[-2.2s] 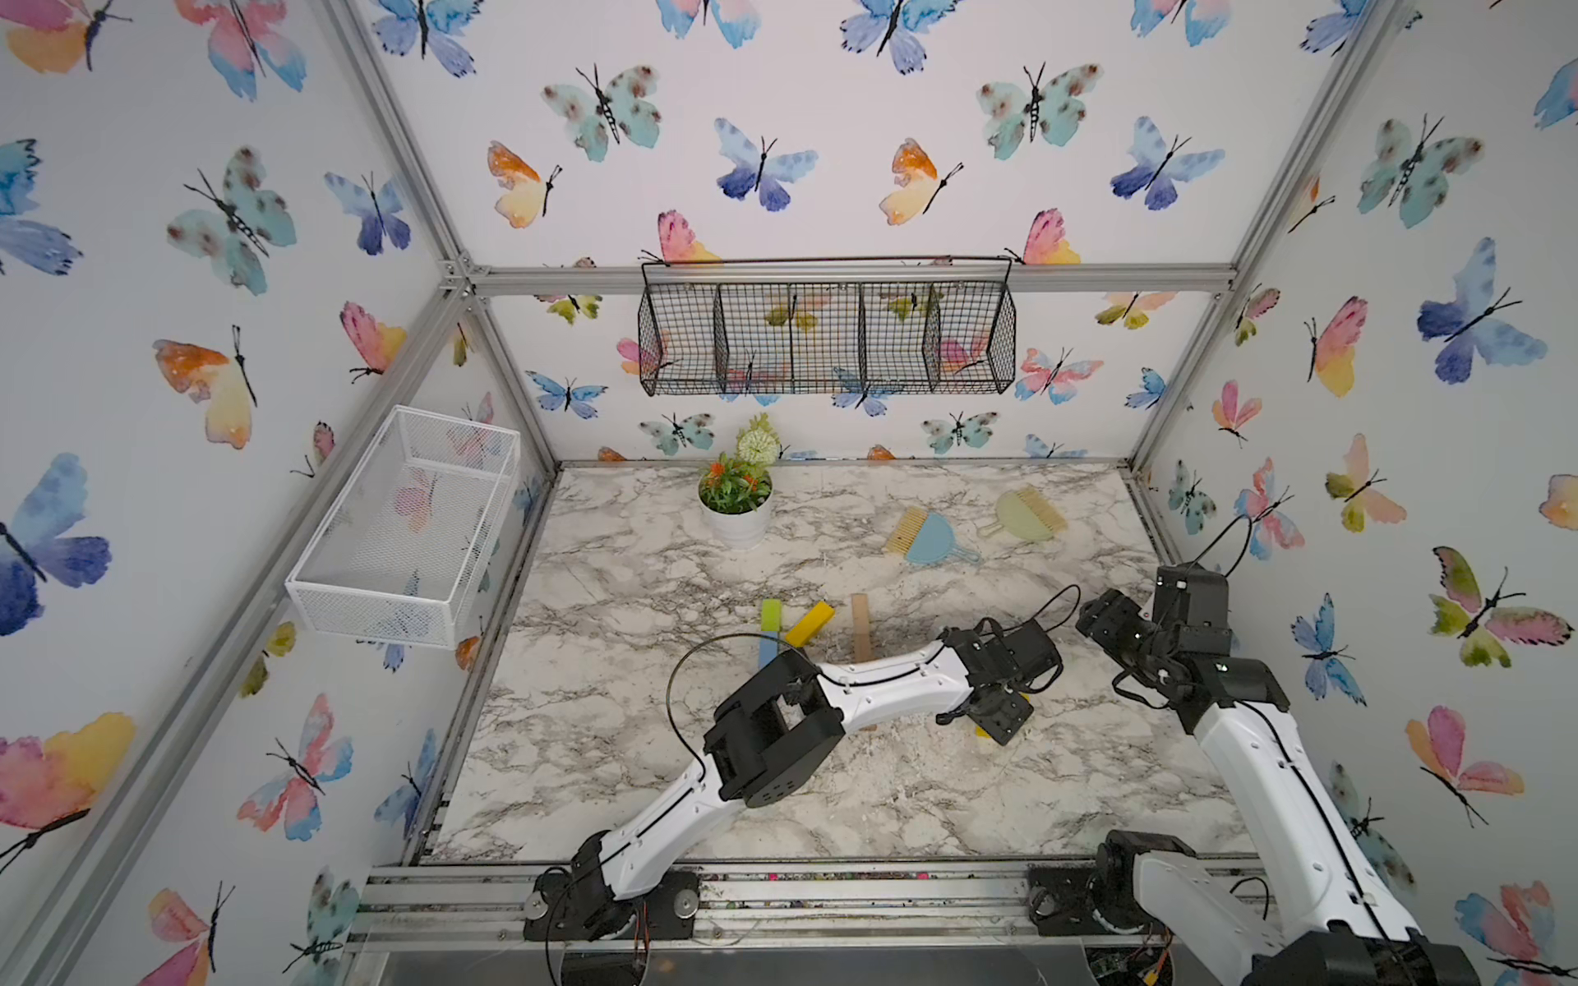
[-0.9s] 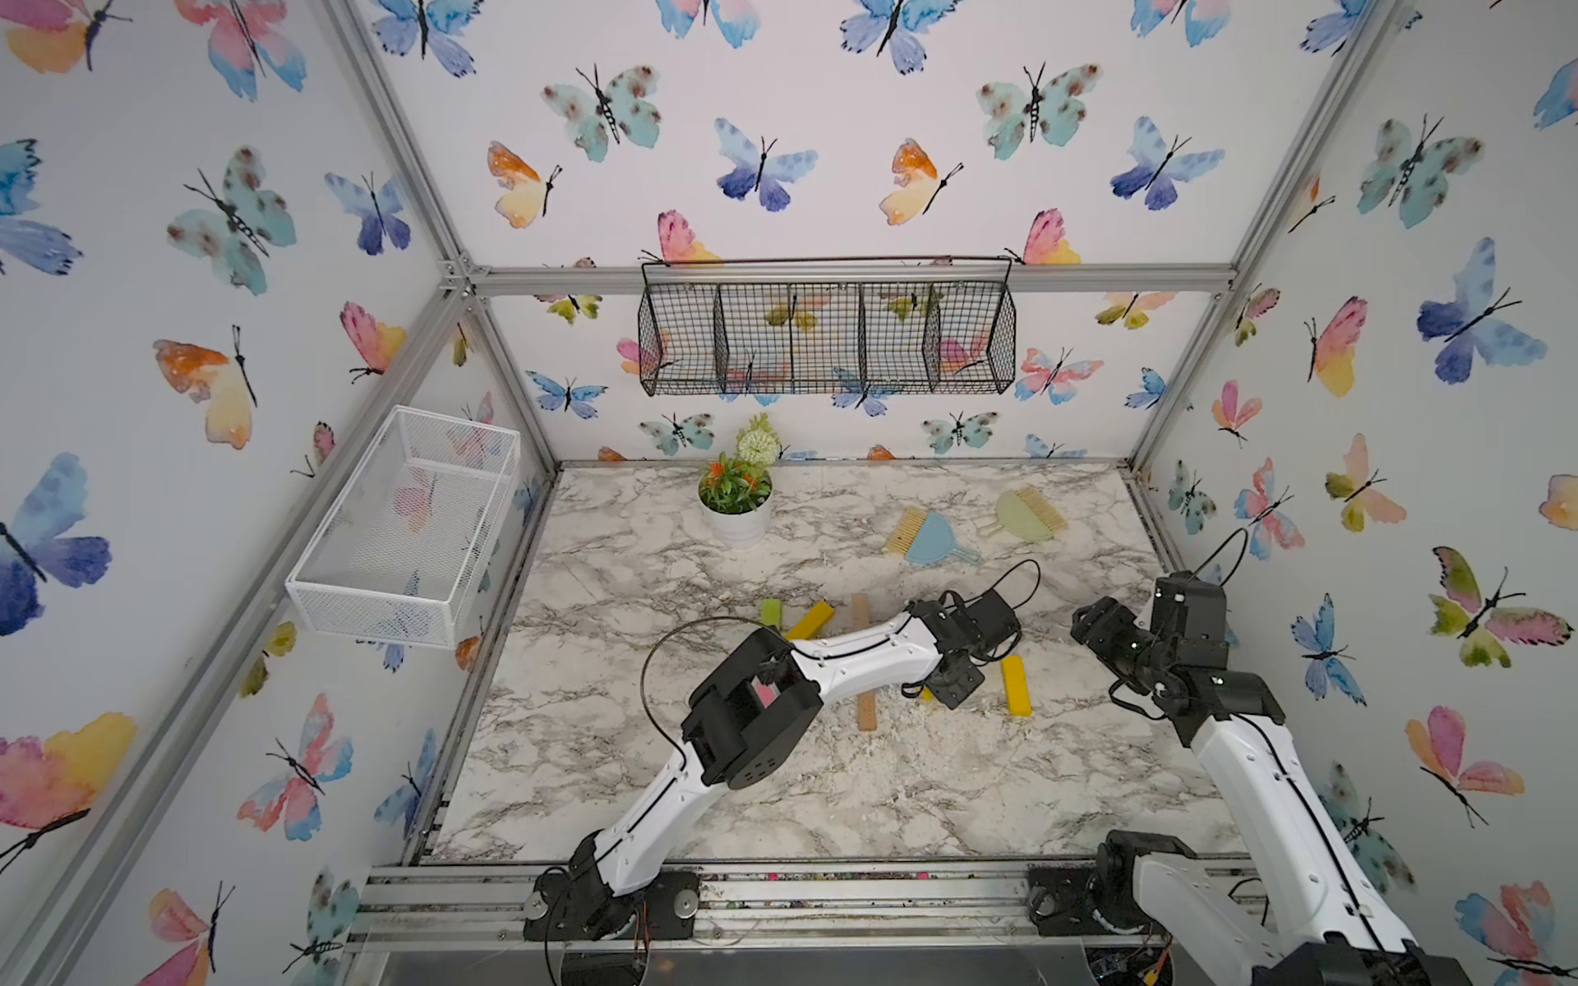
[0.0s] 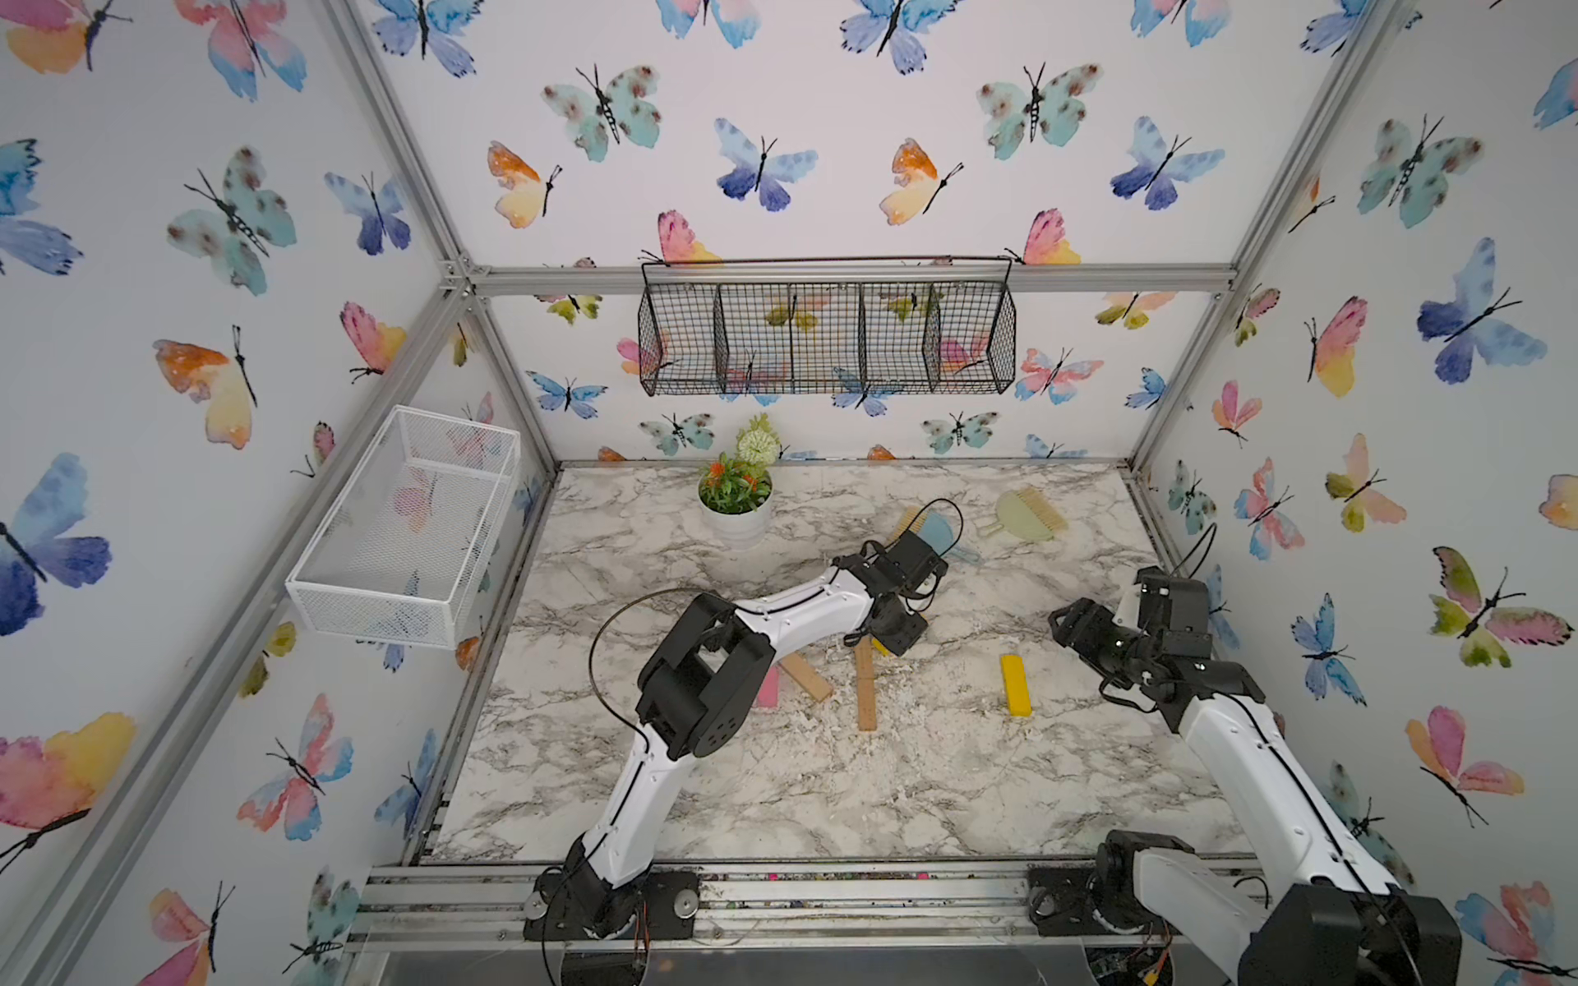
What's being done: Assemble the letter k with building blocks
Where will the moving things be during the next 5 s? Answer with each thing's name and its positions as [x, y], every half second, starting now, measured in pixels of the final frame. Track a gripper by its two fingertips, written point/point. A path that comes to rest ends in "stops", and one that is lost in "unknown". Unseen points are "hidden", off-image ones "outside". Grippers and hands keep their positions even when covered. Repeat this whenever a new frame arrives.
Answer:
left gripper: [902, 646]/[888, 626] [902, 646]/[888, 626] [902, 646]/[888, 626] [902, 646]/[888, 626] [902, 646]/[888, 626] [906, 646]/[888, 623] [922, 626]/[900, 601] [900, 585]/[892, 551] [835, 566]/[837, 527] stops
right gripper: [1050, 634]/[1070, 604] [1048, 634]/[1068, 604] [1048, 634]/[1068, 604] [1048, 636]/[1065, 606] [1048, 638]/[1063, 608] [1048, 640]/[1063, 611] [1039, 645]/[1057, 613] [1021, 662]/[1046, 634] [1000, 672]/[1032, 666] [1001, 682]/[1033, 680] [1003, 685]/[1031, 683]

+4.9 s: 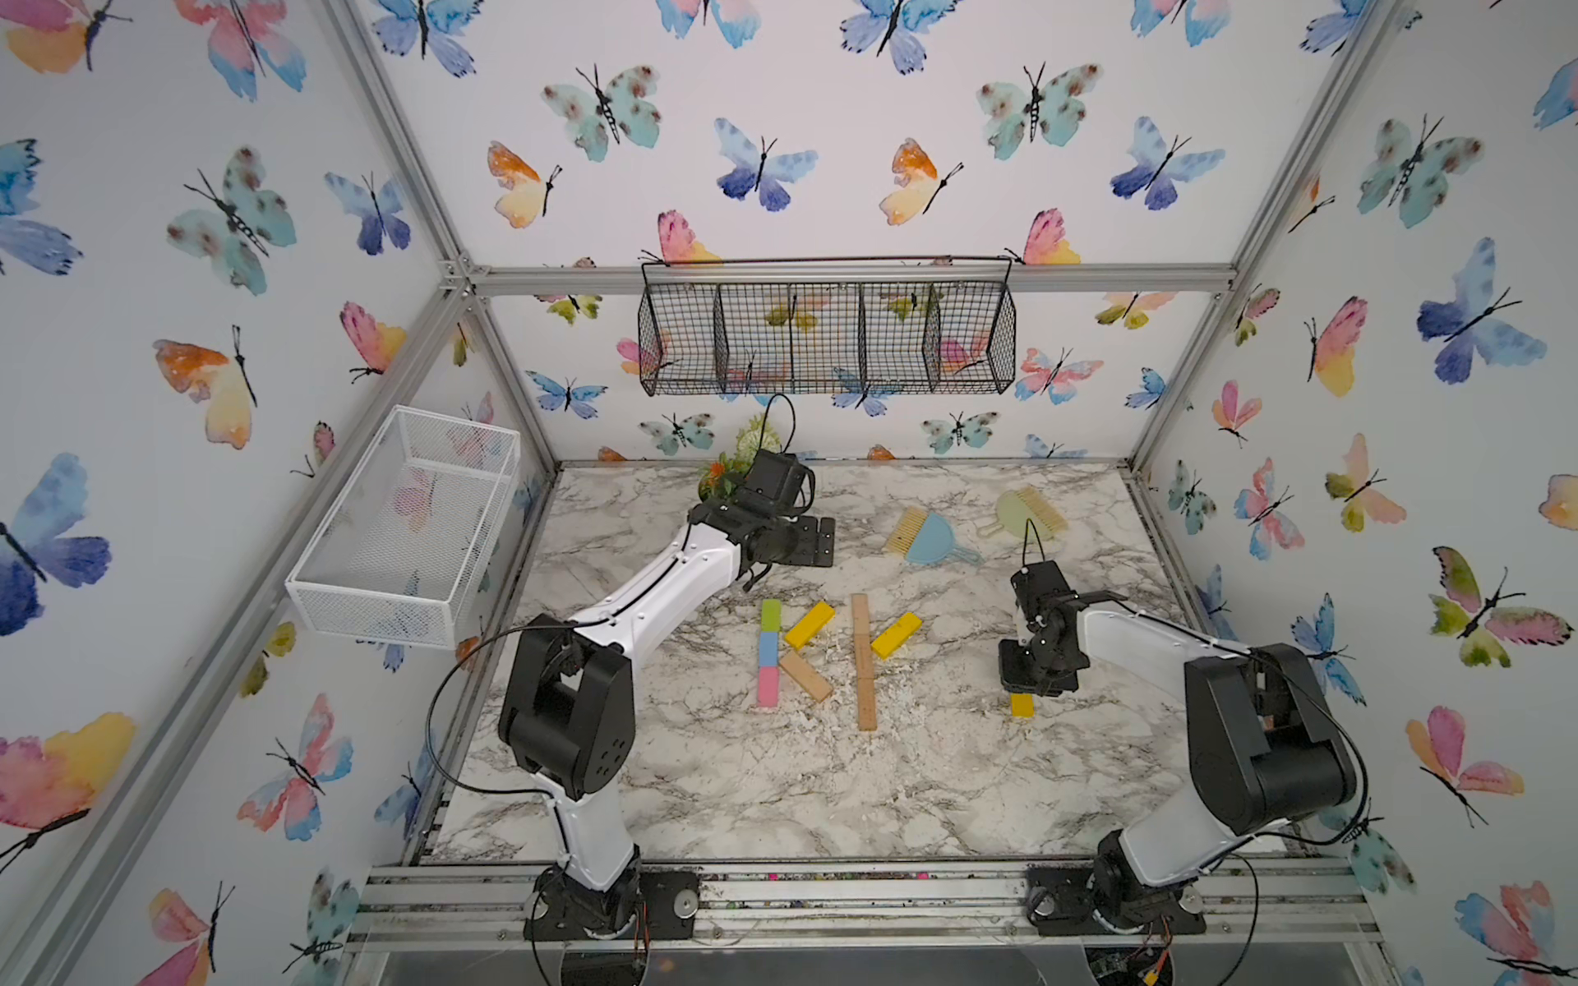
yellow block: [1018, 685] [990, 680] [952, 672] [924, 689] [912, 692] stops
left gripper: [828, 562]/[831, 523] [828, 562]/[831, 523] [828, 562]/[831, 523] [821, 558]/[822, 517] [813, 553]/[813, 512] [811, 552]/[811, 510] [811, 552]/[811, 510] [811, 552]/[811, 510] [811, 552]/[811, 510] [808, 550]/[806, 508] [666, 540]/[644, 503]
right gripper: [1003, 685]/[1031, 683] [976, 683]/[1002, 676] [939, 679]/[962, 666] [913, 696]/[934, 679] [902, 699]/[922, 682] [898, 698]/[918, 680] [896, 697]/[916, 680] [892, 696]/[913, 677] [890, 698]/[917, 673] [888, 638]/[918, 614] [1048, 550]/[1045, 510]

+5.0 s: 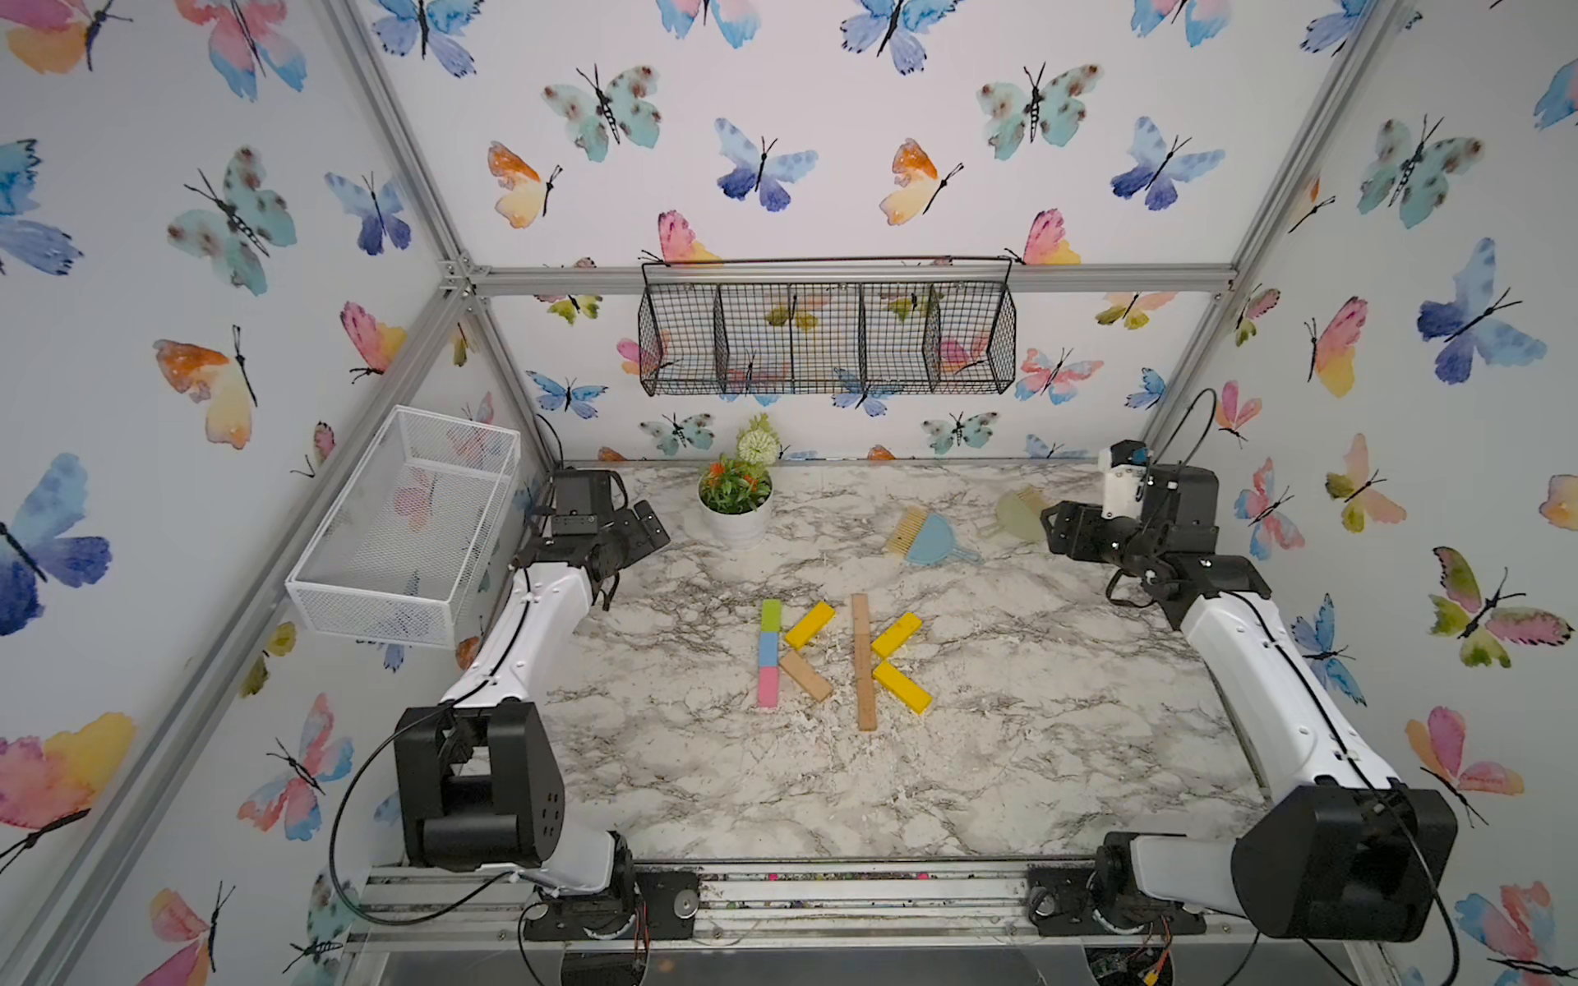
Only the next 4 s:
left gripper: [666, 540]/[644, 503] [672, 578]/[653, 540] [666, 592]/[610, 587] [651, 594]/[571, 617] [651, 603]/[580, 620] stops
right gripper: [1048, 550]/[1045, 510] [1060, 590]/[1062, 549] [1066, 613]/[1073, 569] [1068, 622]/[1078, 576] [1067, 637]/[1081, 589] [1039, 639]/[1049, 590] [1021, 636]/[1027, 588] stops

